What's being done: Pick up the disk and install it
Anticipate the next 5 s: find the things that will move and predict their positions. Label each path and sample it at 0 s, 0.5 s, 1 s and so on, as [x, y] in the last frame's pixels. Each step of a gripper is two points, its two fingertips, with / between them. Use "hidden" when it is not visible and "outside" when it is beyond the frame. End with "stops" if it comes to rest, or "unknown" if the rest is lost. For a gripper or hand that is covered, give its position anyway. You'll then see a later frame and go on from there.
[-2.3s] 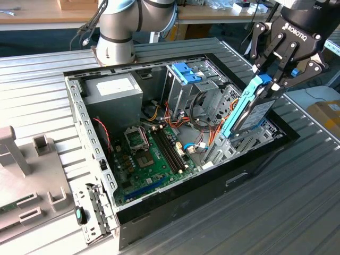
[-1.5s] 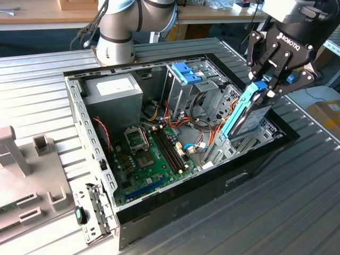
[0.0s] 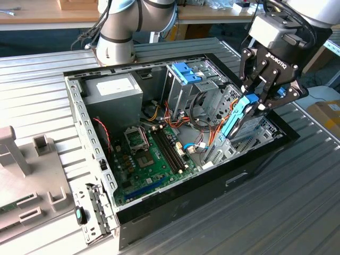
hard disk in blue caddy: [246, 121] [232, 141] stops
gripper: [244, 103]/[253, 112] [243, 101]/[254, 113] [243, 101]/[254, 113] [243, 101]/[254, 113] [243, 101]/[254, 113] [249, 98]/[260, 109] [257, 94]/[268, 105] [258, 94]/[270, 104] [254, 97]/[265, 108] stops

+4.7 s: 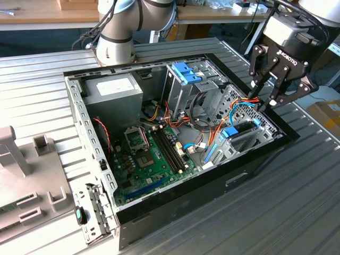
gripper: [253, 97]/[264, 108] [253, 97]/[264, 108] [253, 97]/[264, 108] [256, 96]/[267, 106] [258, 95]/[270, 105] [261, 94]/[274, 104] [265, 93]/[278, 102] [269, 91]/[282, 100] [271, 89]/[284, 98] [272, 88]/[285, 96] [274, 87]/[287, 95]

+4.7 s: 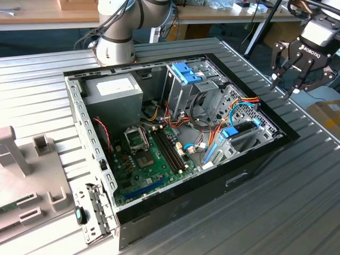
gripper: [274, 87]/[286, 96] [273, 88]/[286, 96] [269, 89]/[282, 97] [266, 90]/[279, 98] [264, 92]/[278, 100] [262, 95]/[275, 102] [258, 96]/[271, 103] [256, 97]/[269, 103] [256, 98]/[270, 103] [257, 98]/[270, 103] [259, 99]/[267, 103]

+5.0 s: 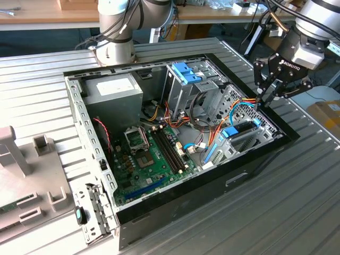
gripper: [259, 99]/[267, 103] [259, 100]/[267, 103] [261, 101]/[265, 102] [261, 101]/[264, 102] [263, 98]/[266, 100] [264, 97]/[267, 98] [259, 99]/[263, 100] [258, 101]/[262, 102] [257, 102]/[260, 103] stops

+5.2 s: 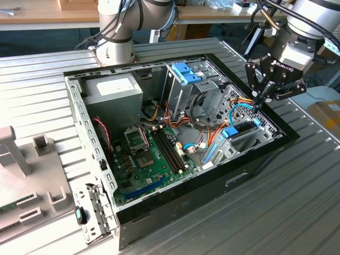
gripper: [255, 103]/[258, 105] [255, 103]/[258, 105] [255, 103]/[258, 105] [254, 104]/[257, 105] [253, 104]/[257, 105] [253, 104]/[257, 105] [252, 104]/[255, 106] [250, 106]/[253, 108] [249, 107]/[252, 109] stops

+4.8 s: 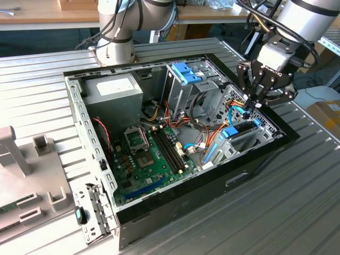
gripper: [247, 108]/[250, 110] [247, 108]/[250, 110] [247, 109]/[250, 111] [248, 112]/[251, 114] [247, 113]/[250, 116] [247, 115]/[249, 117] [247, 116]/[249, 118] [247, 117]/[250, 119] stops

